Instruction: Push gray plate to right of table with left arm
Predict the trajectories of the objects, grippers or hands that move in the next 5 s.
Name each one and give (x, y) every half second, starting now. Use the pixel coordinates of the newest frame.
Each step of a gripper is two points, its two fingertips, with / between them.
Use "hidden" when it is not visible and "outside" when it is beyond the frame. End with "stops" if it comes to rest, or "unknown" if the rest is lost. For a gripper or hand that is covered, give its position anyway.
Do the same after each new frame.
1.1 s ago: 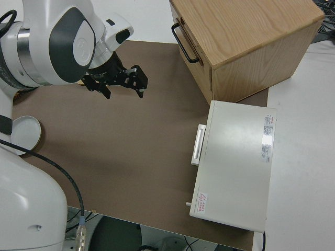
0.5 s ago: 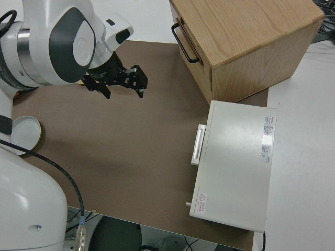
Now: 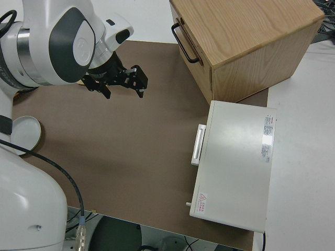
gray plate: (23, 135) (23, 135) (23, 135) (23, 135) (23, 135) (24, 135) (26, 136) (29, 136) (36, 136) (51, 136) (65, 137)
left gripper: outside outside outside outside outside (5, 136)/(6, 134) (8, 137)/(9, 135) (11, 137)/(12, 135) (18, 138)/(20, 135) (32, 139)/(34, 136) (46, 140)/(48, 137)

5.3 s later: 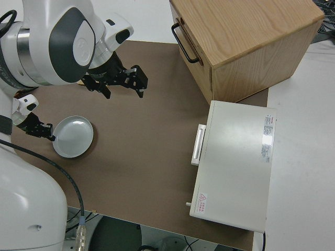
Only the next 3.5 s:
gray plate: (73, 137) (85, 139) (96, 141) (101, 142) stops
left gripper: (53, 140)/(55, 138) (65, 142)/(66, 139) (76, 145)/(78, 141) (60, 135)/(68, 131) (26, 117)/(44, 112) (7, 107)/(31, 101) outside outside

